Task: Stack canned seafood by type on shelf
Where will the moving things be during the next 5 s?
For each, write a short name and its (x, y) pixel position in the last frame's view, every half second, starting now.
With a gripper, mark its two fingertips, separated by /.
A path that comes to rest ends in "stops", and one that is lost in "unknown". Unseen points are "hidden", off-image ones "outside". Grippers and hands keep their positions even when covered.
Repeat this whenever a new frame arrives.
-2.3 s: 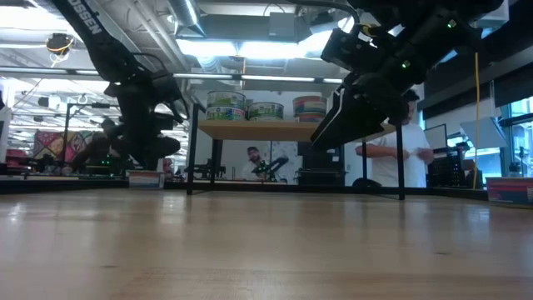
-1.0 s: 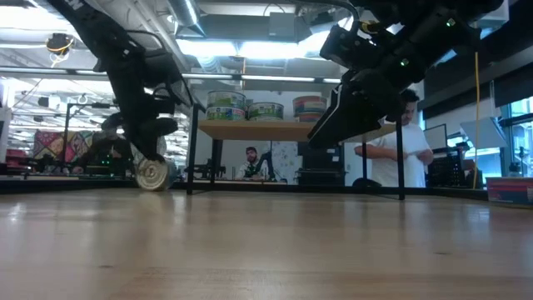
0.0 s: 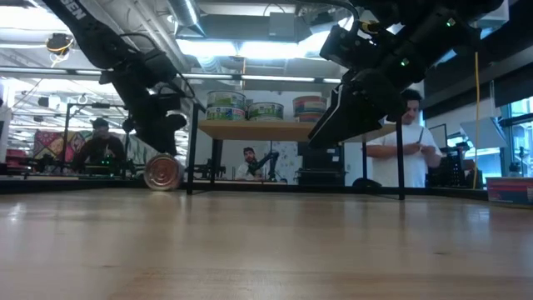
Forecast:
blue and red can: (164, 173) (164, 173) (165, 173) (146, 172) (123, 175) (120, 181) (121, 181) (120, 181) (140, 183) (196, 186) (227, 187)
robot's left gripper: (166, 153)/(175, 155) (169, 147)/(177, 148) (167, 164)/(175, 165) (155, 164)/(163, 165) (140, 157)/(148, 157) (147, 153)/(155, 153) (122, 163)/(128, 165) (127, 172)/(132, 172) (117, 171)/(119, 168) (174, 185)/(173, 180) (241, 174)/(238, 170)
robot's right gripper: (310, 145)/(309, 138) (309, 144)/(308, 137) (309, 144)/(308, 137) (309, 144)/(308, 137) (308, 143)/(307, 136) (308, 143)/(307, 136) (307, 141)/(305, 134) (307, 142)/(305, 134) (309, 144)/(305, 134) (308, 142)/(305, 134) (305, 138)/(301, 130)

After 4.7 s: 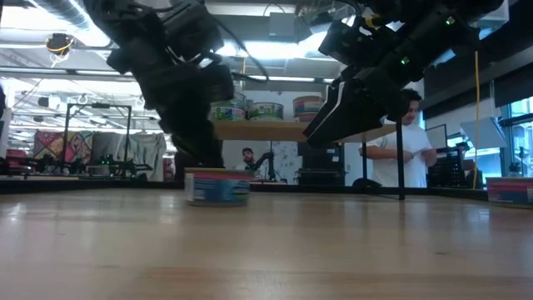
blue and red can: (218, 187) (232, 187) (232, 187) (240, 185) (246, 182) (246, 178) (248, 174) (262, 147) (296, 67) (302, 83) (309, 98)
robot's left gripper: (210, 183)/(207, 178) (237, 149)/(233, 144) (230, 169)/(223, 169) (230, 185)/(227, 181) (234, 184)/(236, 175) (234, 184)/(237, 175) (234, 184)/(237, 175) (233, 167)/(235, 154) (195, 173)/(194, 169) (190, 175)/(189, 173) (191, 174)/(190, 171)
robot's right gripper: (308, 143)/(304, 134) (299, 129)/(293, 122) (291, 113)/(281, 105) (260, 160)/(250, 134) (265, 186)/(255, 154) (265, 198)/(255, 161) (258, 191)/(252, 166) (270, 160)/(264, 141) (304, 69)/(304, 56) (312, 103)/(313, 92) (315, 113)/(319, 102)

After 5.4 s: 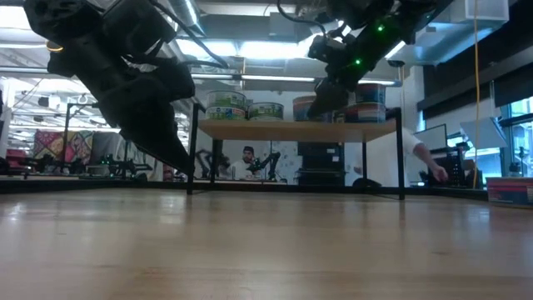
pink and blue can: (514, 192) (514, 192) (514, 192) (514, 192) (508, 192) (463, 191) (397, 190) (309, 190) (270, 189) (262, 189) (266, 187)
robot's left gripper: (191, 174)/(190, 171) (191, 173)/(189, 171) (195, 169)/(194, 166) (195, 169)/(194, 166) (195, 170)/(193, 167) (194, 170)/(192, 168) (194, 170)/(192, 168) (203, 163)/(201, 159) (228, 155)/(228, 151) (251, 153)/(250, 149) (268, 174)/(270, 176)
robot's right gripper: (308, 114)/(317, 99) (308, 77)/(311, 67) (435, 117)/(428, 111) (508, 167)/(508, 162) (512, 173)/(513, 169) (499, 185)/(499, 181) (392, 182)/(392, 182) (309, 193)/(310, 191) (253, 174)/(255, 173) (295, 124)/(295, 125) (297, 127)/(296, 128)

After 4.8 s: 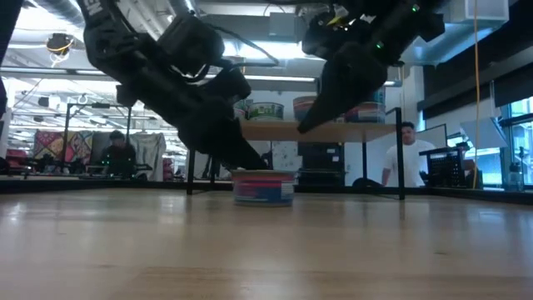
pink and blue can: (263, 188) (269, 186) (275, 183) (281, 179) (287, 173) (292, 167) (305, 113) (313, 60) (312, 70) (315, 85) (315, 86)
robot's left gripper: (263, 171)/(264, 172) (271, 186)/(273, 184) (271, 188)/(273, 180) (271, 188)/(274, 180) (271, 188)/(274, 180) (271, 177)/(274, 166) (246, 172)/(248, 164) (220, 190)/(219, 190) stops
robot's right gripper: (300, 130)/(299, 130) (300, 156)/(298, 155) (299, 172)/(287, 149) (300, 203)/(287, 167) (286, 203)/(275, 170) (291, 196)/(283, 174) (313, 122)/(305, 102) (316, 61)/(317, 47) (310, 77)/(311, 67) (314, 91)/(316, 83) (311, 100)/(315, 85)

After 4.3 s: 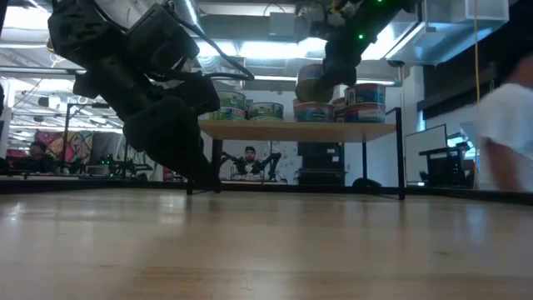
pink and blue can: hidden hidden hidden hidden hidden hidden hidden hidden hidden (511, 194) (418, 193)
robot's right gripper: (315, 89)/(317, 80) (313, 96)/(316, 84) (313, 99)/(317, 87) (323, 98)/(326, 86) (322, 100)/(325, 89) (324, 91)/(327, 82) (326, 78)/(329, 72) (457, 100)/(447, 101) outside outside (418, 192)/(416, 192)

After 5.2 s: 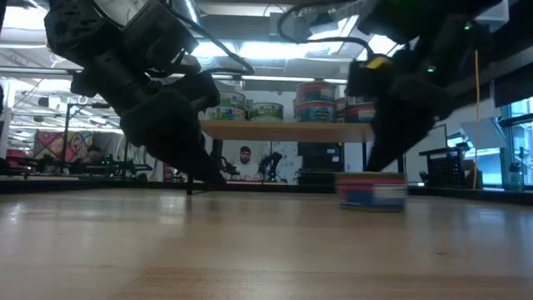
pink and blue can: (371, 192) (305, 191) (315, 192) (320, 193) (324, 189) (329, 184) (332, 180) (330, 178) (334, 154) (334, 106) (301, 74)
robot's left gripper: (222, 187)/(221, 186) (241, 166)/(241, 162) (279, 126)/(281, 119) (320, 168)/(321, 165) (321, 188)/(324, 185) (320, 192)/(326, 184) (321, 192)/(326, 183) (320, 193)/(325, 183) (313, 167)/(318, 155) (264, 134)/(262, 127) (215, 119)/(209, 107)
robot's right gripper: (382, 198)/(380, 197) (313, 199)/(313, 198) (313, 130)/(311, 132) (346, 138)/(340, 142) (362, 166)/(329, 160) (356, 172)/(335, 147) (353, 198)/(337, 159) (340, 203)/(330, 172) (347, 175)/(336, 151) (348, 108)/(340, 90) (302, 73)/(301, 59)

